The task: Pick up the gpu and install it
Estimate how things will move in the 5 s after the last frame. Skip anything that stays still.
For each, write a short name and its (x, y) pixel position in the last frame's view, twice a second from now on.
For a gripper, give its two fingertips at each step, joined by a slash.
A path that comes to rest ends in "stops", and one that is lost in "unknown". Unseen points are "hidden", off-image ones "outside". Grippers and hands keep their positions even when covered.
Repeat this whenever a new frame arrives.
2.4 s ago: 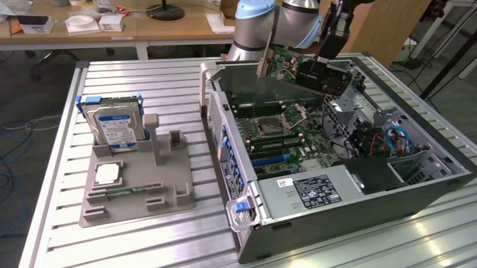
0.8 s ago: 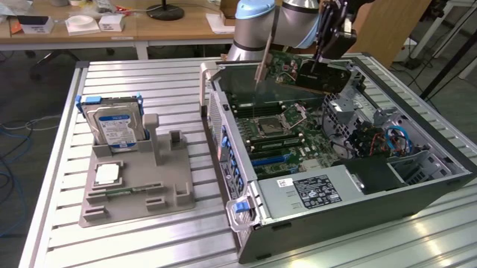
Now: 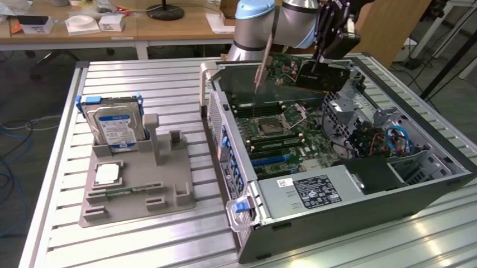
graphics card: (303, 73) (302, 73) (302, 73) (302, 73) (302, 74) (302, 74) (302, 75) (301, 77) (301, 78) (301, 79) (299, 83)

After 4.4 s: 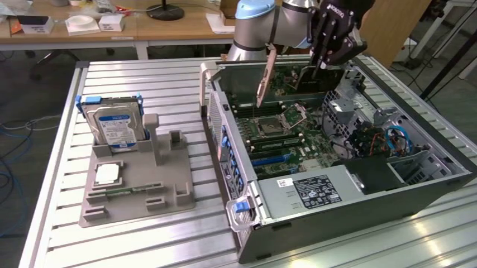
graphics card: (301, 78) (300, 82) (298, 85) (297, 89) (296, 89) (296, 91) (294, 93) (293, 95) stops
gripper: (311, 73)/(316, 78) (310, 75)/(314, 81) (309, 79)/(313, 85) (308, 82)/(312, 87) (308, 82)/(312, 87) (306, 83)/(310, 89) (305, 87)/(309, 92) (304, 90)/(308, 95) stops

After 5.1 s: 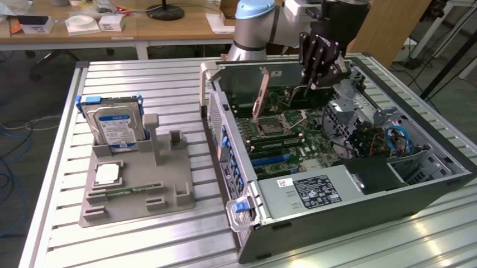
graphics card: (293, 98) (292, 100) (292, 104) (291, 106) stops

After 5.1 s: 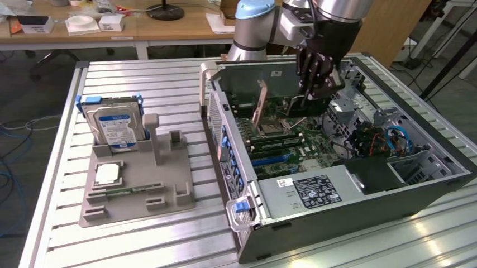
graphics card: (290, 108) (289, 109) (289, 110) (288, 112) (286, 117) (284, 121) (282, 126) (280, 130) (279, 132) (279, 134) (278, 136)
gripper: (301, 101)/(305, 106) (301, 102)/(304, 108) (301, 102)/(304, 108) (299, 105)/(302, 110) (298, 109)/(302, 114) (297, 114)/(301, 119) (294, 118)/(297, 124) (291, 123)/(294, 128) (291, 126)/(294, 132) stops

